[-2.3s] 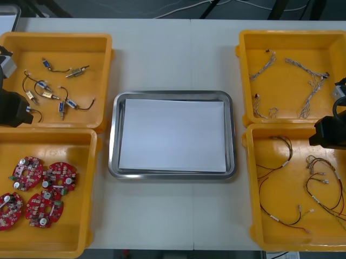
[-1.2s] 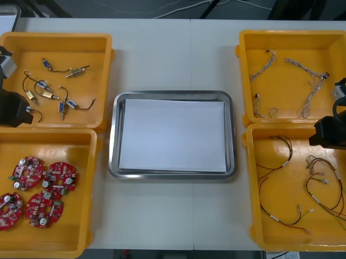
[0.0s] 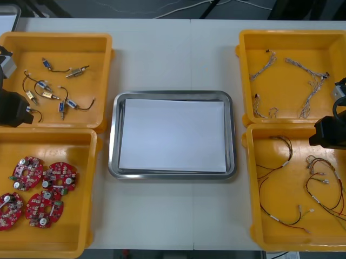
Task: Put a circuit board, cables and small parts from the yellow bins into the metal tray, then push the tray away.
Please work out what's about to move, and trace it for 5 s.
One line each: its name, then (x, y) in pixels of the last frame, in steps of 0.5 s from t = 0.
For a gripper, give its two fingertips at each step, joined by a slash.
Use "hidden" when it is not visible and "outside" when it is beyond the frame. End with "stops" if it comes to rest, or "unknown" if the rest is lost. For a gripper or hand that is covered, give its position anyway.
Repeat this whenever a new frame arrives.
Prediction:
robot's left gripper: (31, 120)/(10, 119) (31, 120)/(10, 119) (31, 120)/(10, 119) (32, 125)/(11, 123) (34, 135)/(14, 133) (5, 160)/outside outside outside outside outside outside
robot's right gripper: (311, 143)/(331, 145) (311, 143)/(331, 145) (311, 143)/(331, 145) (311, 143)/(331, 145) (309, 156)/(329, 158) (312, 172)/(328, 165) (320, 186)/(333, 176) (324, 197)/(336, 185) (321, 195)/(333, 184) (317, 201)/(328, 189) (318, 208)/(329, 195)

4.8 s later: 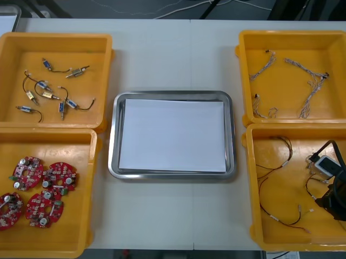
round red circuit board: (7, 211) (7, 211) (7, 211) (7, 211) (7, 211) (6, 211) (5, 212) (5, 214) (5, 216) (4, 210) (5, 194)
red, black and yellow wire harness: (323, 199) (323, 199) (323, 199) (323, 199) (323, 199) (323, 199) (323, 199) (323, 200) (328, 198) (333, 183) (333, 163)
robot's right gripper: (317, 202)/(328, 190) (319, 214)/(329, 200) (316, 206)/(328, 194) (318, 202)/(329, 190) (314, 199)/(326, 187) (314, 205)/(326, 193) (310, 207)/(321, 195) (314, 201)/(314, 200) (318, 202)/(318, 202) (334, 193)/(335, 192) (330, 166)/(330, 165)

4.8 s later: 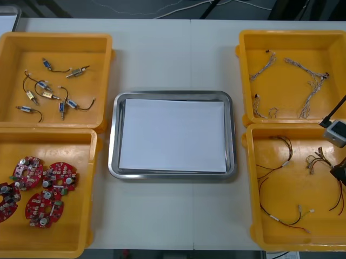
round red circuit board: (2, 202) (11, 178) (37, 153) (57, 156) (84, 151) (109, 142) (128, 137) (132, 143) (138, 143) (139, 143) (138, 147)
red, black and yellow wire harness: (335, 169) (328, 153) (315, 149) (308, 151) (295, 153) (293, 153) (298, 152) stops
robot's left gripper: outside (3, 166)/outside (31, 139)/(28, 139) (52, 142)/(50, 142) (82, 137)/(79, 138) (99, 130)/(97, 130) (121, 124)/(119, 124) (125, 131)/(123, 132) (132, 130)/(130, 130) (133, 132)/(130, 132) (131, 137)/(129, 138)
robot's right gripper: (333, 174)/(333, 174) (323, 155)/(324, 154) (310, 148)/(311, 148) (300, 147)/(300, 147) (284, 146)/(285, 146) (280, 146)/(280, 145) (287, 144)/(288, 144) stops

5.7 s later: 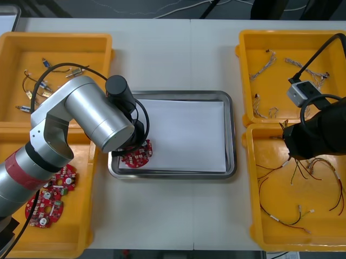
red, black and yellow wire harness: (298, 152) (297, 153) (296, 154) (284, 156) (250, 153) (221, 149) (205, 149) (200, 155) (198, 157) stops
robot's left gripper: (129, 140)/(126, 141) (141, 136)/(124, 139) (137, 134)/(118, 137) (113, 119)/(93, 123) (81, 105)/(61, 108) (57, 99)/(37, 101) (39, 85)/(18, 89) (29, 88)/(10, 93) (24, 93)/(4, 100) (12, 92)/outside (21, 89)/(7, 101)
robot's right gripper: (287, 144)/(288, 144) (287, 144)/(288, 144) (287, 144)/(288, 144) (274, 149)/(275, 149) (237, 153)/(238, 153) (214, 146)/(214, 146) (195, 149)/(195, 149) (190, 156)/(190, 156) (189, 162)/(189, 161) (188, 168)/(189, 151) (183, 163)/(185, 146)

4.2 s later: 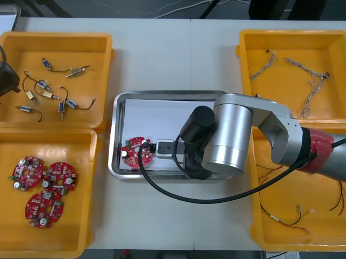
small blue solenoid with black lead: (29, 111) (29, 111) (29, 111) (29, 111) (29, 111) (29, 111) (29, 111) (29, 111) (28, 111) (27, 108) (26, 95)
robot's left gripper: (17, 91)/(0, 102) (15, 90)/(1, 102) (23, 92)/(9, 104) (24, 98)/(11, 110) (26, 99)/(14, 112) (30, 102)/(18, 114) (30, 105)/(18, 117) (32, 105)/(19, 117) (31, 110)/(27, 114) (31, 108)/(26, 112) (31, 94)/(26, 98)
robot's right gripper: (189, 166)/(190, 155) (185, 168)/(186, 151) (187, 158)/(191, 141) (213, 141)/(223, 127) (221, 113)/(237, 106) (257, 112)/(276, 110) (290, 109)/(309, 110) (301, 108)/(321, 110) (310, 113)/(331, 117) (321, 99)/(341, 105) (324, 89)/(343, 95)

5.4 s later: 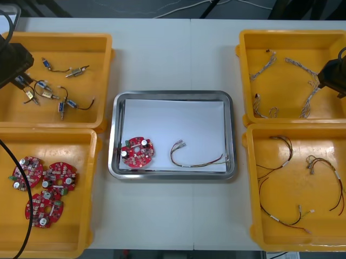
small blue solenoid with black lead: (23, 84) (29, 66) (51, 69) (79, 89) (107, 113) (127, 115) stops
grey twisted cable: (313, 96) (313, 96) (313, 96) (313, 96) (313, 96) (313, 96) (313, 96) (318, 95) (326, 92) (336, 92) (343, 93)
robot's left gripper: (30, 84)/(24, 88) (33, 61)/(27, 65) (59, 62)/(53, 65) (90, 89)/(83, 90) (118, 113)/(111, 113) (137, 117)/(132, 117) (138, 116)/(132, 116) (138, 115)/(132, 116) (136, 116)/(131, 116) (142, 115)/(126, 116) (144, 113)/(127, 114)
robot's right gripper: (321, 87)/(338, 96) (308, 90)/(324, 98) (304, 94)/(318, 102) (304, 95)/(318, 104) (300, 98)/(314, 107) (299, 97)/(313, 107) (303, 98)/(311, 104) (307, 102)/(308, 102) (323, 93)/(323, 93) (335, 92)/(336, 92) (339, 84)/(339, 84)

